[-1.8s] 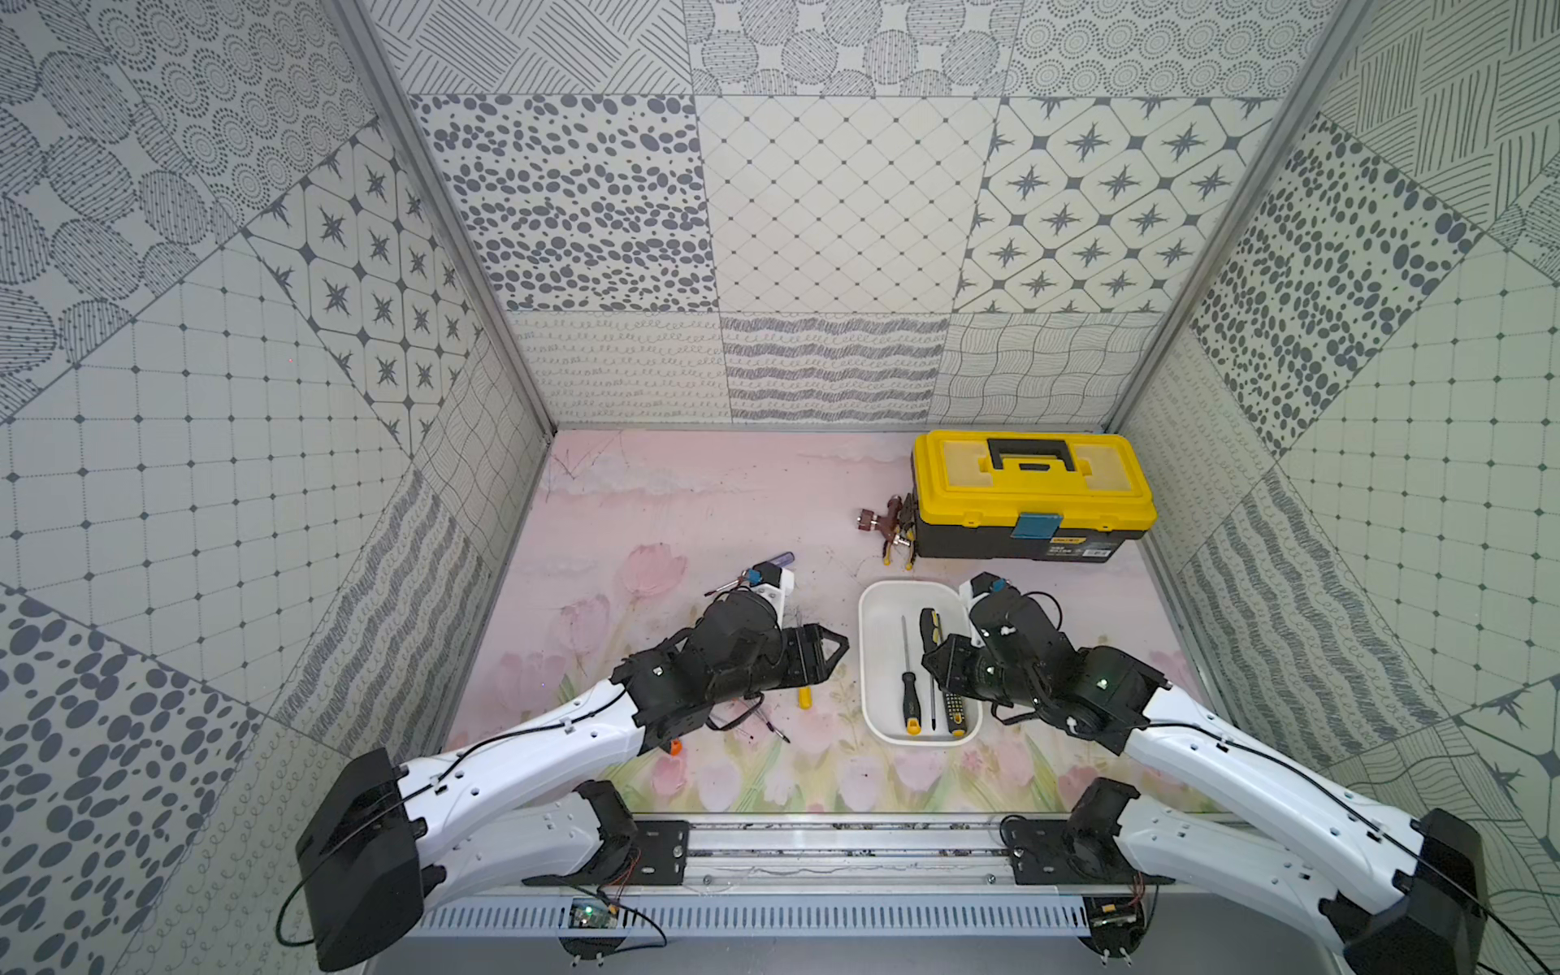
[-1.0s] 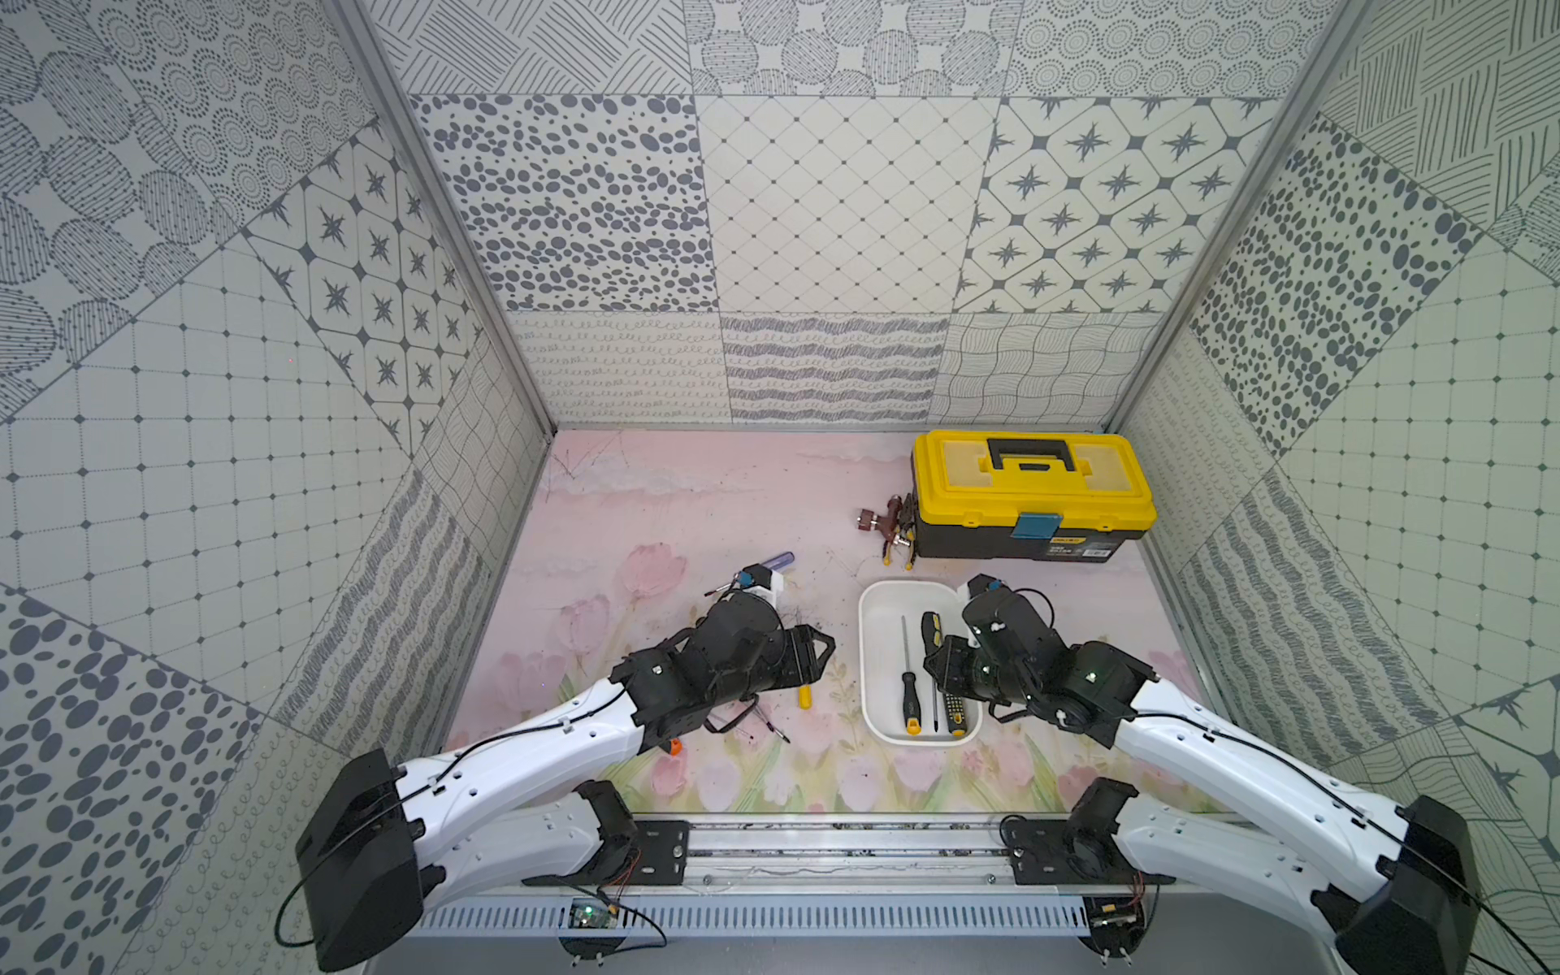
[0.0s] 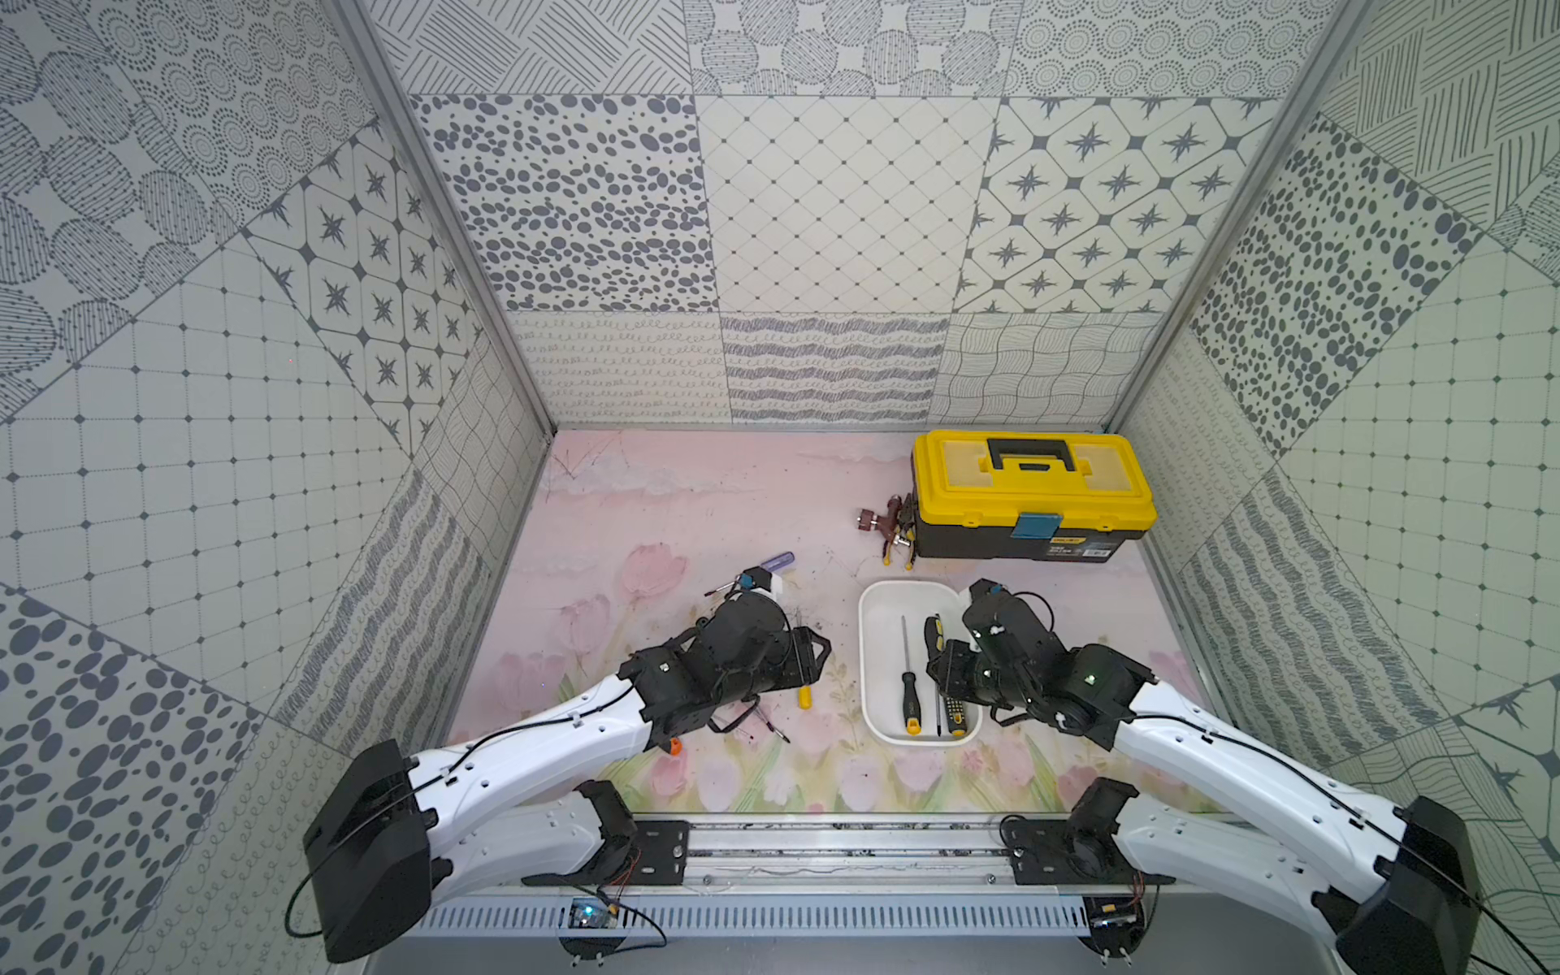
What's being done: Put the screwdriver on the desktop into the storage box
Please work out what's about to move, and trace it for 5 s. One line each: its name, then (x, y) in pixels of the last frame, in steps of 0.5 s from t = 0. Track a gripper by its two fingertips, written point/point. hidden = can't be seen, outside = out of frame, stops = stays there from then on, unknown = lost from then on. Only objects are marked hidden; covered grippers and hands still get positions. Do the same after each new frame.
yellow-handled screwdriver: (802, 663) (802, 663) (802, 663) (802, 663) (802, 663) (800, 663) (801, 656) (820, 643) (846, 637) (854, 633) (858, 629)
robot's left gripper: (798, 652)/(830, 647) (797, 655)/(829, 649) (797, 661)/(828, 655) (796, 669)/(828, 664) (797, 676)/(825, 672) (802, 672)/(811, 672) (791, 670)/(800, 669) (820, 645)/(827, 643) (850, 641)/(854, 640) stops
robot's right gripper: (931, 666)/(940, 669) (933, 671)/(942, 674) (931, 674)/(941, 676) (927, 653)/(942, 655) (911, 679)/(914, 678) (905, 674)/(908, 674) (905, 675)/(907, 675) (868, 681)/(891, 675) (862, 685)/(883, 676) (857, 687)/(875, 677) (858, 684)/(867, 677)

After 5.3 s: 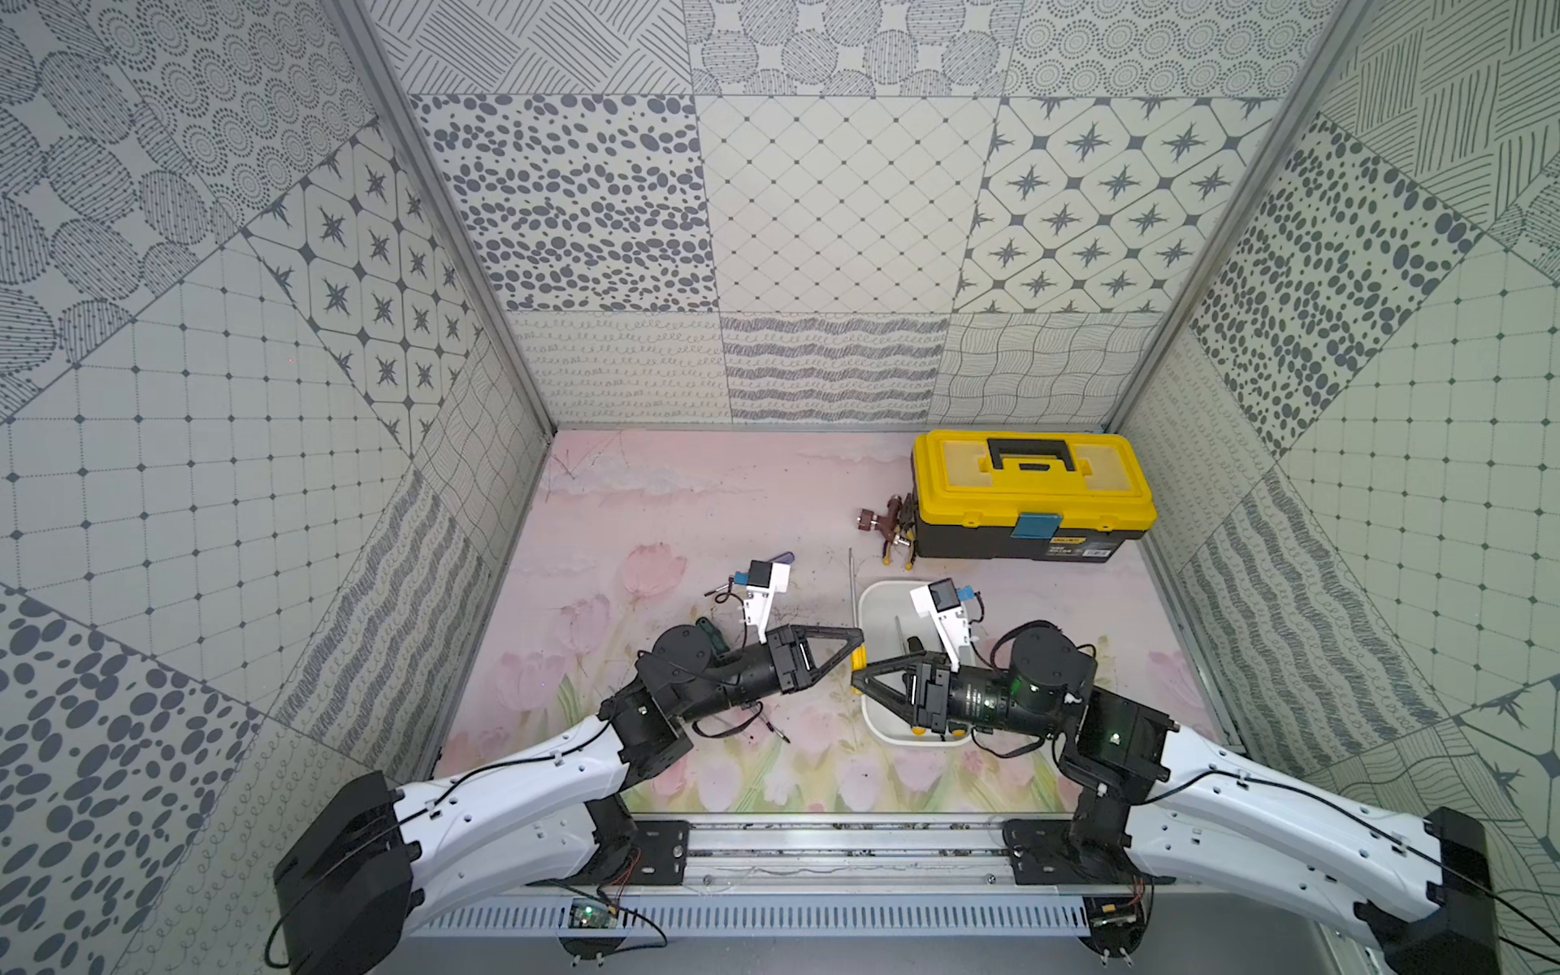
yellow-handled screwdriver: (858, 629) (860, 637) (865, 645) (873, 652) (867, 656) (846, 657) (849, 649) (852, 642) (874, 639) (907, 638) (914, 648)
robot's left gripper: (859, 638)/(861, 637) (856, 630)/(866, 627) (867, 641)/(878, 639) (882, 656)/(887, 655) (874, 655)/(879, 654) (857, 658)/(862, 656) (861, 648)/(864, 647) (864, 649)/(867, 648) (844, 639)/(863, 633) (821, 640)/(834, 638) (810, 637)/(831, 636)
robot's right gripper: (852, 680)/(857, 676) (857, 678)/(862, 676) (863, 688)/(873, 684) (876, 693)/(886, 689) (874, 690)/(897, 680) (877, 683)/(902, 677) (863, 691)/(875, 688) (863, 689)/(866, 688) (882, 686)/(888, 685) (911, 678)/(921, 679) (918, 677)/(929, 678)

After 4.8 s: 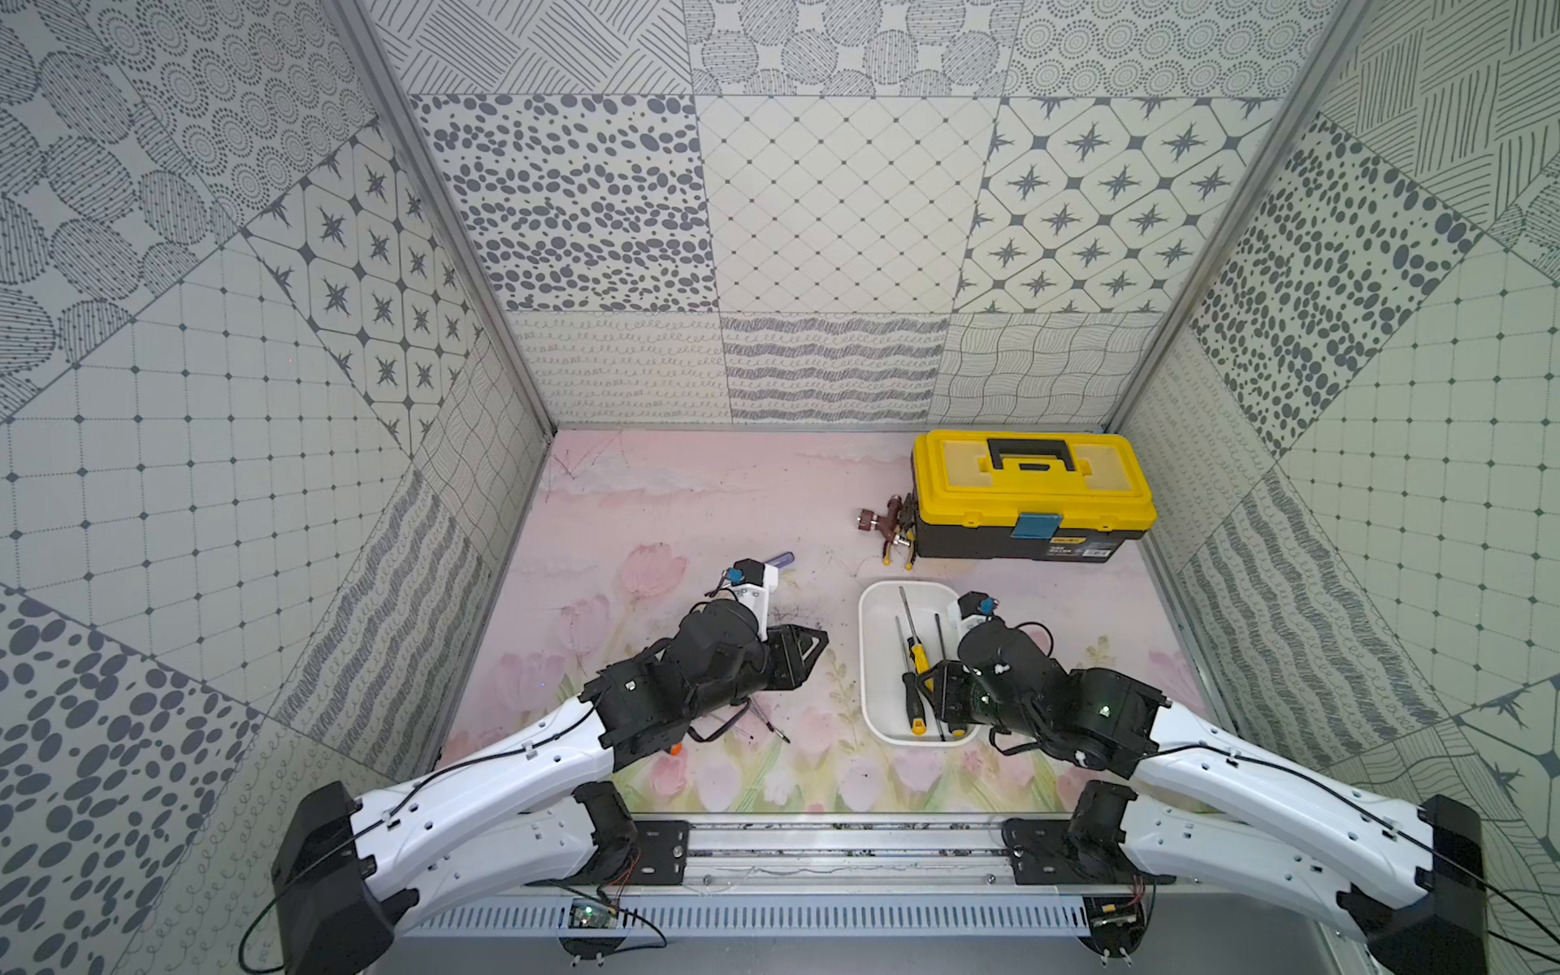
yellow-handled screwdriver: (916, 646) (910, 651) (906, 656) (904, 661) (895, 668) (885, 674) stops
purple-handled screwdriver: (756, 570) (756, 570) (756, 570) (756, 570) (756, 571) (756, 572) (756, 573) (757, 574) (769, 580) (808, 608) (817, 640)
robot's left gripper: (811, 639)/(827, 638) (801, 643)/(830, 641) (771, 643)/(810, 639) (754, 649)/(796, 642) (744, 614)/(791, 598) (750, 584)/(784, 554) (754, 592)/(778, 559) (755, 591)/(761, 582) (767, 583)/(775, 576) (812, 620)/(819, 616) (819, 653)/(823, 651)
robot's right gripper: (918, 681)/(929, 682) (916, 682)/(927, 683) (903, 683)/(915, 686) (900, 688)/(912, 690) (889, 681)/(919, 688) (893, 675)/(918, 680) (893, 675)/(918, 680) (900, 678)/(917, 680) (895, 676)/(915, 677) (865, 683)/(885, 676) (845, 697)/(857, 689)

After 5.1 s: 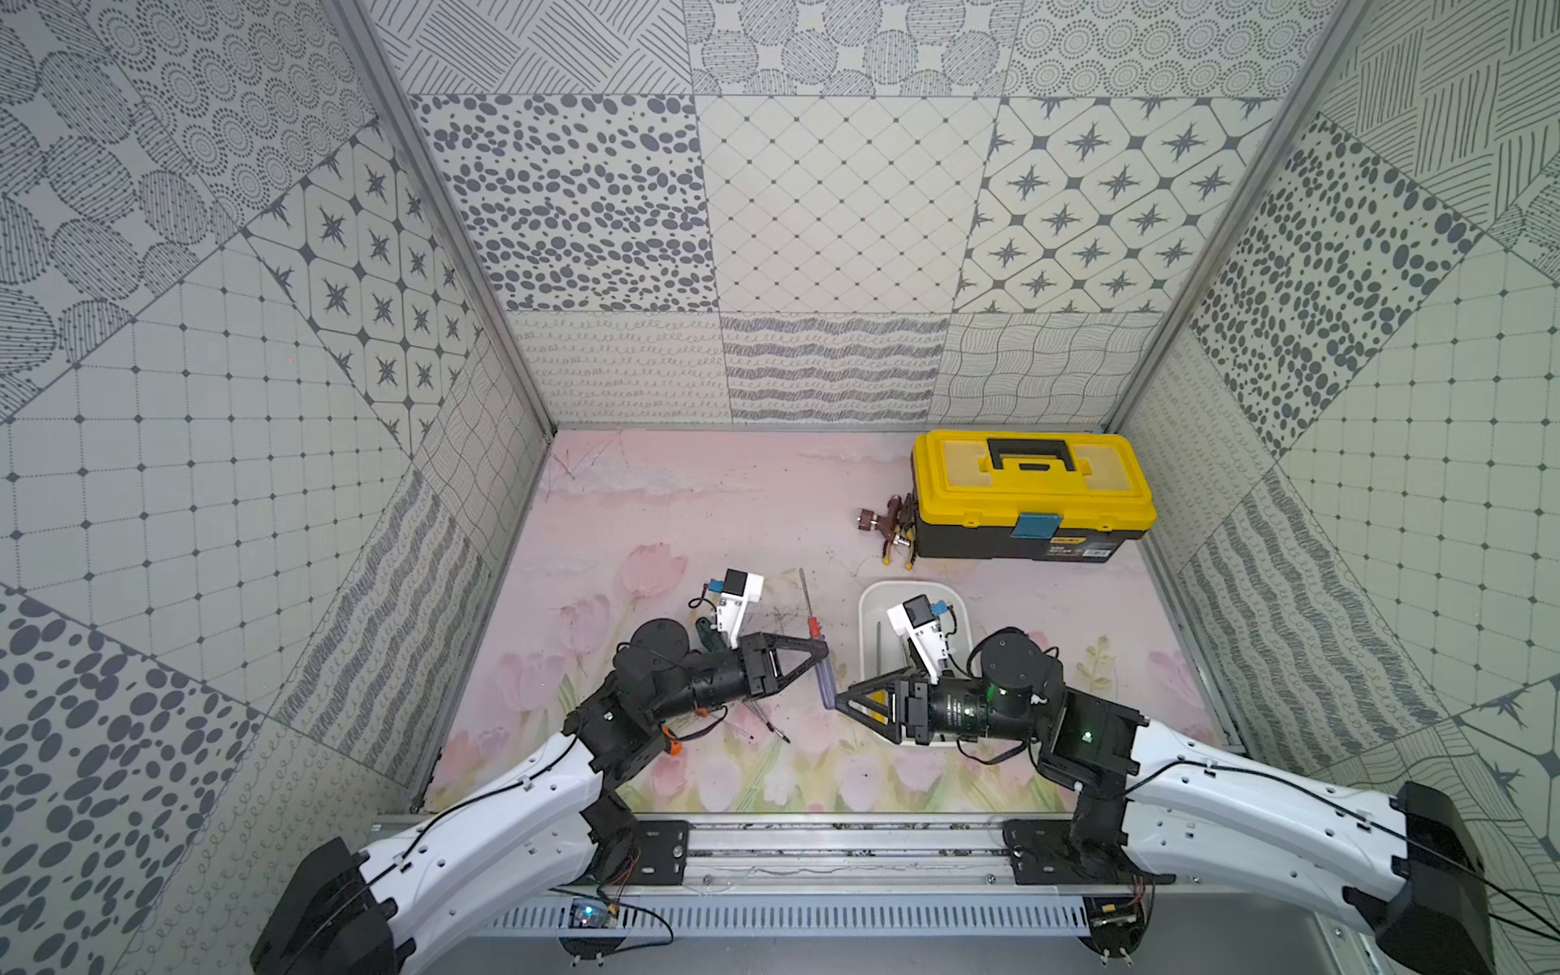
purple-handled screwdriver: (819, 648) (834, 643) (848, 635) (857, 640) stops
robot's left gripper: (823, 651)/(826, 649) (839, 656)/(841, 655) (842, 643)/(858, 642) (847, 654)/(868, 650) (858, 653)/(866, 652) (855, 657)/(863, 655) (866, 667)/(871, 667) (872, 670)/(876, 671) (861, 654)/(877, 655) (855, 650)/(872, 649) (858, 645)/(864, 645)
robot's right gripper: (836, 704)/(849, 695) (828, 705)/(833, 700) (845, 686)/(853, 683) (852, 690)/(863, 685) (849, 694)/(861, 688) (854, 682)/(885, 669) (861, 706)/(873, 696) stops

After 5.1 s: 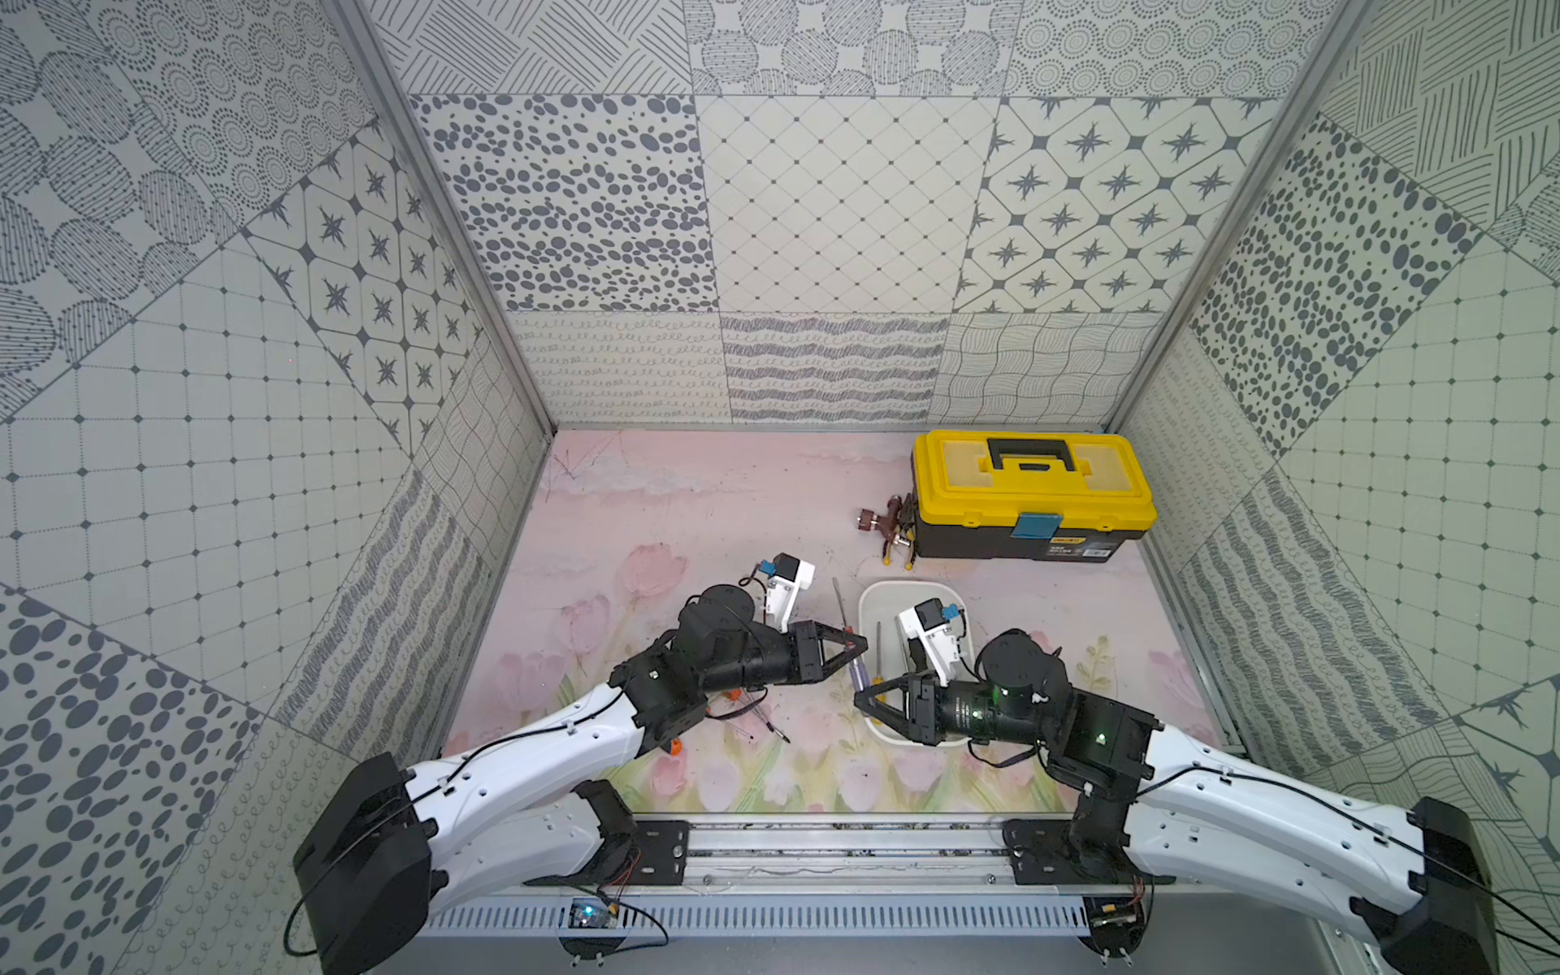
purple-handled screwdriver: (853, 648) (858, 659) (860, 663) (864, 661) (888, 661) (902, 667) (899, 673) (895, 685) stops
robot's left gripper: (858, 645)/(865, 644) (864, 649)/(871, 649) (870, 659)/(875, 660) (863, 659)/(881, 661) (809, 635)/(842, 630) (745, 647)/(784, 633) (732, 654)/(771, 637) (725, 656)/(765, 638) (712, 640)/(746, 620) (704, 637)/(733, 617) (724, 626)/(740, 614)
robot's right gripper: (855, 702)/(861, 699) (858, 700)/(873, 692) (862, 700)/(867, 696) (863, 700)/(868, 697) (887, 684)/(896, 685) (895, 688)/(906, 690) stops

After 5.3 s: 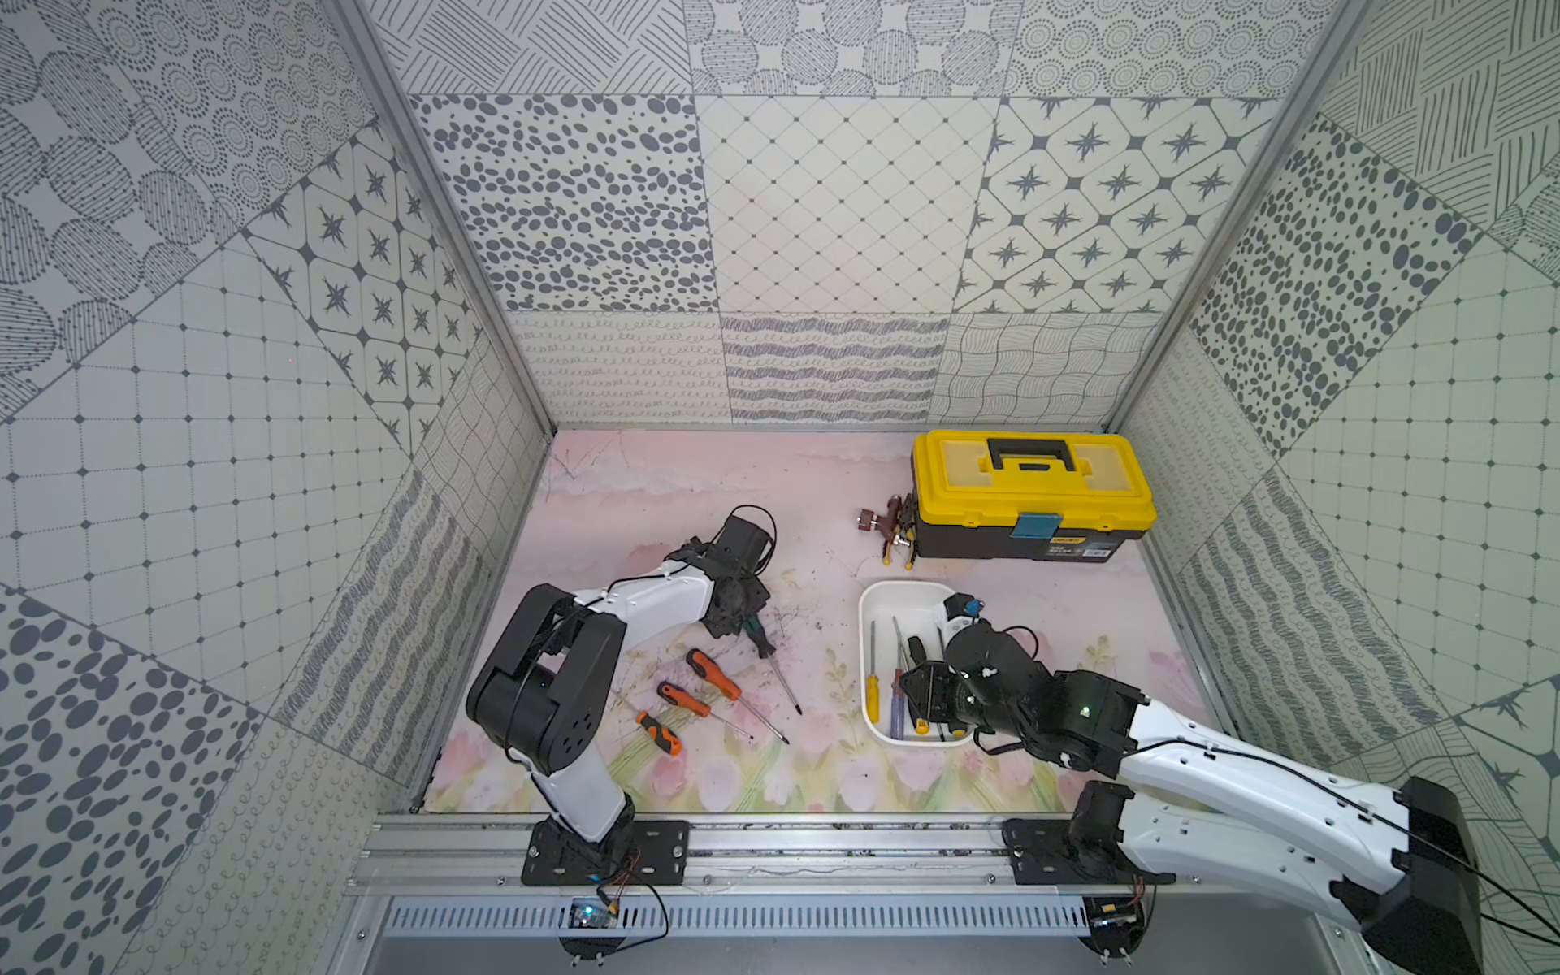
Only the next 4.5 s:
yellow-handled screwdriver: (873, 678) (873, 678) (892, 670) (907, 658) (908, 657) (897, 664) (879, 674) (862, 683) stops
green and black screwdriver: (765, 648) (804, 612) (841, 622) (831, 628) (813, 645) (802, 661) (794, 673) (786, 685) (793, 691) (807, 692)
white storage box: (919, 661) (919, 661) (940, 663) (948, 663) (946, 665) (935, 670) (917, 677) (899, 684) stops
black screwdriver with yellow end: (912, 682) (912, 682) (933, 684) (944, 685) (946, 685) (936, 689) (920, 697) (903, 704) stops
long black and yellow screwdriver: (926, 680) (926, 680) hidden (958, 682) (958, 682) (949, 687) (933, 694) (918, 702) stops
thick black and yellow screwdriver: (951, 685) (951, 685) (966, 689) (972, 690) (973, 691) (962, 697) (945, 704) (928, 711) stops
robot's left gripper: (736, 616)/(752, 604) (762, 576)/(778, 565) (804, 608)/(814, 600) (778, 601)/(788, 596) (756, 614)/(765, 610) (752, 618)/(760, 614) (748, 617)/(756, 613) (746, 621)/(755, 617) (755, 623)/(764, 618) (775, 622)/(783, 617)
robot's right gripper: (900, 681)/(915, 682) (892, 678)/(920, 679) (862, 683)/(885, 679) (912, 650)/(942, 661) (882, 633)/(914, 640) (851, 688)/(877, 687) (833, 733)/(849, 728) (823, 758)/(840, 749) (843, 731)/(879, 711) (911, 659)/(915, 659)

